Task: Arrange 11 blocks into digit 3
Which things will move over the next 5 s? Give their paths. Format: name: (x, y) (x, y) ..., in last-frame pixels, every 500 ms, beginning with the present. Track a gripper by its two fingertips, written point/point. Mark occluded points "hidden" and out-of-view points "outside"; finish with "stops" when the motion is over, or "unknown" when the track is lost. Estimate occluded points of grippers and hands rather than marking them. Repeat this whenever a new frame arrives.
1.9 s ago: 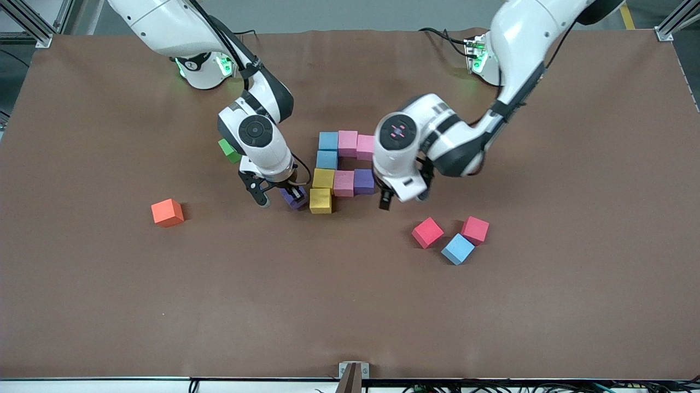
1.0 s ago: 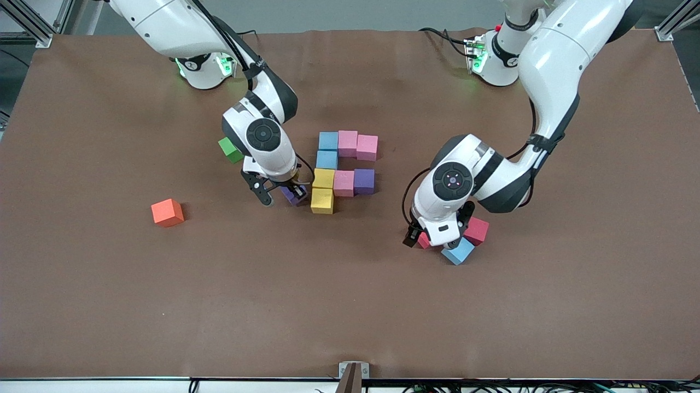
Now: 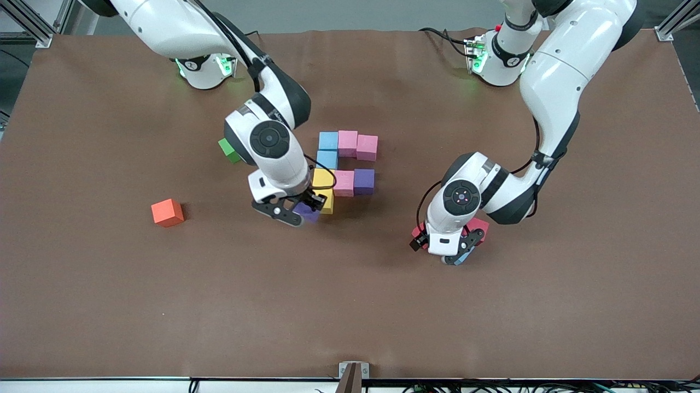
purple block: (308, 211) (320, 225) stops
red block: (427, 235) (427, 236) (431, 238) (435, 242) (432, 241) (432, 241) (423, 238) (404, 233) (396, 233) (384, 234) (377, 233)
robot's left gripper: (419, 244)/(441, 225) (419, 240)/(439, 223) (426, 242)/(439, 231) (432, 247)/(443, 234) (429, 245)/(439, 232) (429, 246)/(439, 232) (423, 245)/(431, 230) (404, 242)/(406, 225) (398, 241)/(397, 224) (384, 240)/(384, 223) (377, 239)/(378, 222)
robot's right gripper: (298, 202)/(314, 208) (310, 219)/(327, 219) (315, 221)/(332, 219) (311, 224)/(327, 223) (312, 223)/(328, 222) stops

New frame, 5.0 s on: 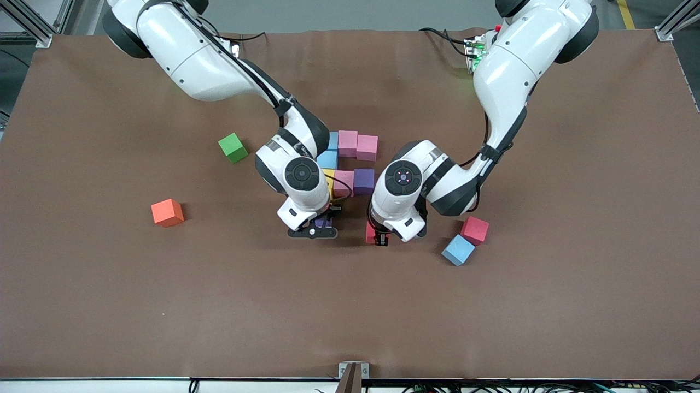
red block: (377, 233) (377, 233) (377, 233) (377, 233) (377, 233) (376, 232) (366, 230) (355, 225) (348, 222) (344, 222) (341, 223)
robot's left gripper: (377, 239)/(378, 222) (378, 240)/(379, 223) (378, 240)/(379, 223) (379, 240)/(379, 223) (379, 241)/(379, 224) (379, 241)/(379, 224) (370, 239)/(370, 222) (354, 231)/(355, 214) (347, 230)/(348, 214) (343, 231)/(343, 216) (341, 231)/(342, 215)
robot's right gripper: (312, 218)/(328, 218) (311, 217)/(327, 217) (311, 216)/(327, 217) (311, 216)/(327, 217) (311, 216)/(328, 217) (304, 218)/(334, 219) (290, 221)/(320, 221) (250, 224)/(284, 225) (191, 228)/(227, 231) (146, 220)/(184, 221) (112, 212)/(153, 210)

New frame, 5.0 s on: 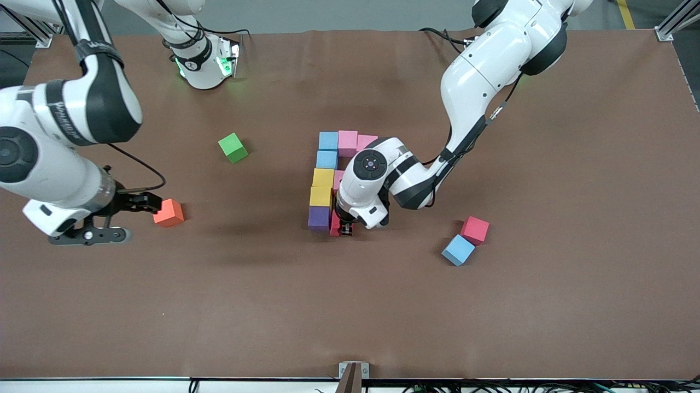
light blue block: (458, 249) (458, 249) (458, 249) (458, 249) (458, 249) (457, 250) (457, 251) (457, 251) (457, 251) (454, 250) (418, 236)
robot's left gripper: (341, 231)/(342, 214) (341, 239)/(342, 211) (354, 232)/(356, 202) (407, 248)/(418, 219) (449, 253)/(469, 231) (457, 258)/(479, 238) (454, 260)/(475, 241) (451, 262)/(473, 244) (450, 260)/(470, 244) (451, 258)/(464, 245) (416, 243)/(419, 226)
robot's right gripper: (111, 212)/(153, 210) (77, 206)/(121, 202) (67, 201)/(112, 197) (31, 189)/(81, 186) (28, 184)/(77, 181) (14, 178)/(66, 176) (20, 177)/(71, 174) (27, 171)/(76, 168) (16, 164)/(61, 162) (19, 161)/(64, 159) (6, 145)/(55, 144)

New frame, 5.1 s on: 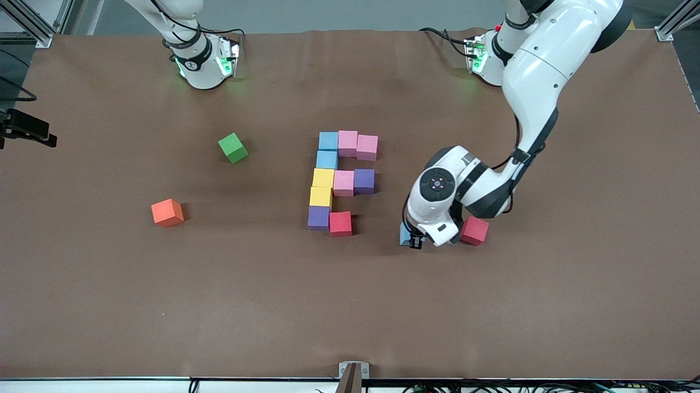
light blue block: (412, 234) (385, 232) (373, 229) (366, 229) (362, 228) (360, 227) (360, 227) (361, 224) (361, 219) stops
robot's left gripper: (412, 242)/(414, 224) (388, 240)/(386, 222) (375, 237)/(373, 220) (367, 237)/(366, 220) (362, 236)/(363, 219) (360, 235)/(362, 218) (361, 235)/(362, 218) (361, 232)/(362, 215) (364, 229)/(365, 204) (368, 224)/(369, 195) (404, 212)/(420, 182)
robot's right gripper: (6, 144)/(55, 143) (12, 145)/(60, 143) (17, 146)/(66, 143) (25, 144)/(75, 142) (31, 136)/(78, 133) (30, 133)/(78, 130) (31, 125)/(79, 122) (28, 122)/(76, 119) stops

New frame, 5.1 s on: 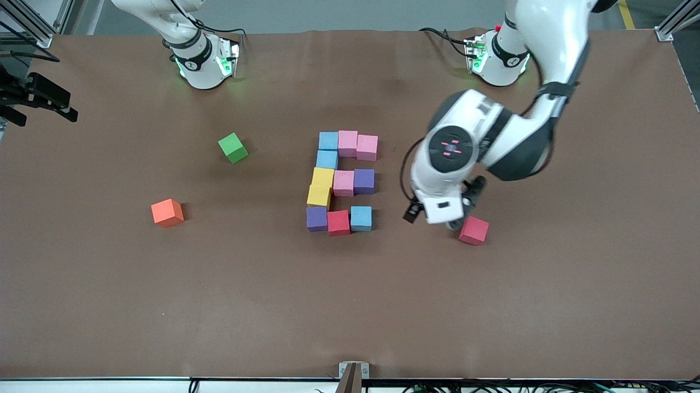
robot's left gripper: (414, 213)/(433, 184) (475, 218)/(507, 202) (528, 201)/(566, 194) (598, 162)/(640, 159) (630, 141)/(678, 140) (636, 137)/(684, 137) (638, 137)/(688, 138) (622, 164)/(670, 165) (619, 159)/(667, 160) (633, 142)/(682, 142) (636, 140)/(685, 140)

